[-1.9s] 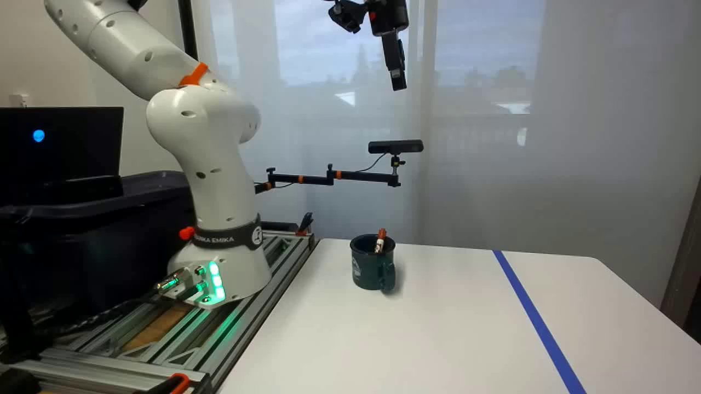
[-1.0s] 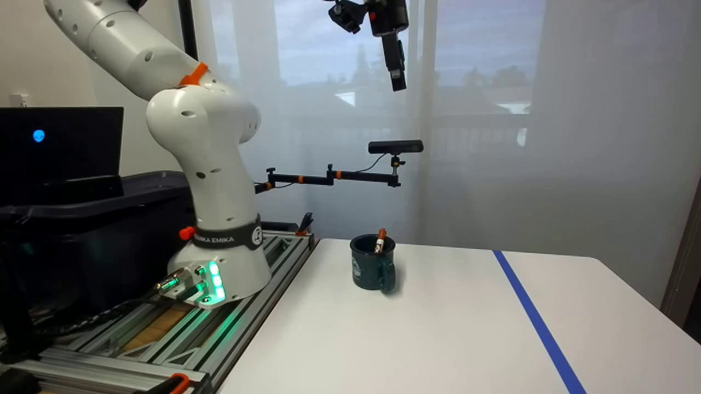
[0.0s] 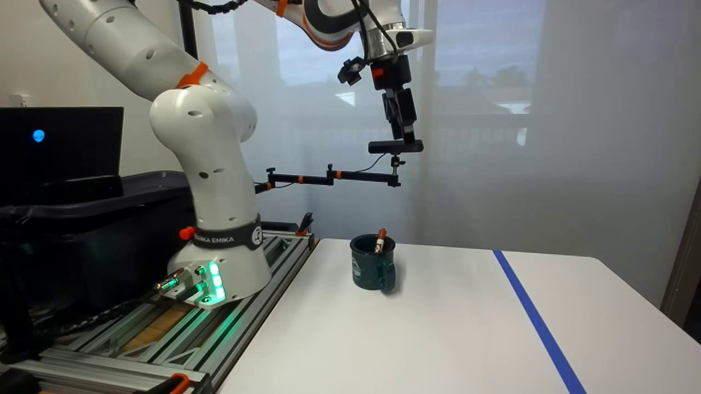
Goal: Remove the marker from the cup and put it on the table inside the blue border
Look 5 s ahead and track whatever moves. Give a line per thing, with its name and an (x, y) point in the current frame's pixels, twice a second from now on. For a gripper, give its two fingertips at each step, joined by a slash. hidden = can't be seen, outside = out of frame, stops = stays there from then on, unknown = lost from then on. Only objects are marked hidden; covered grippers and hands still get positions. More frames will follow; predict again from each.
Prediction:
gripper: (411, 144)/(399, 140) (427, 150)/(401, 150) (439, 167)/(406, 164) (389, 194)/(364, 182) (385, 194)/(360, 193) (407, 206)/(380, 205) (407, 212)/(380, 209) (404, 220)/(377, 215) (398, 228)/(375, 223) (390, 233)/(379, 230) (387, 233)/(381, 232)

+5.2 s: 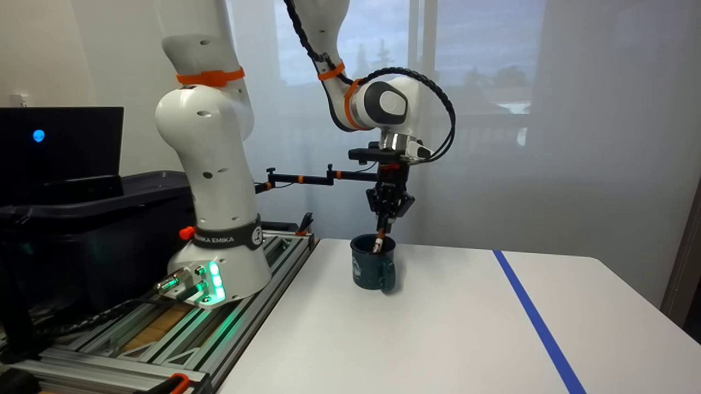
Expo marker with orange cap: (376, 254) (382, 237) (393, 218) (386, 218) (376, 239) (373, 275) (377, 305) (384, 315) (391, 320) stops
gripper: (387, 232)/(382, 231) (392, 218)/(387, 216) (406, 194)/(400, 193) (398, 192)/(393, 192) (391, 210)/(387, 209) (394, 253)/(391, 251) (401, 299)/(399, 295) (420, 307)/(417, 303) (442, 289)/(429, 274) (418, 296)/(413, 273) (401, 287)/(406, 266)

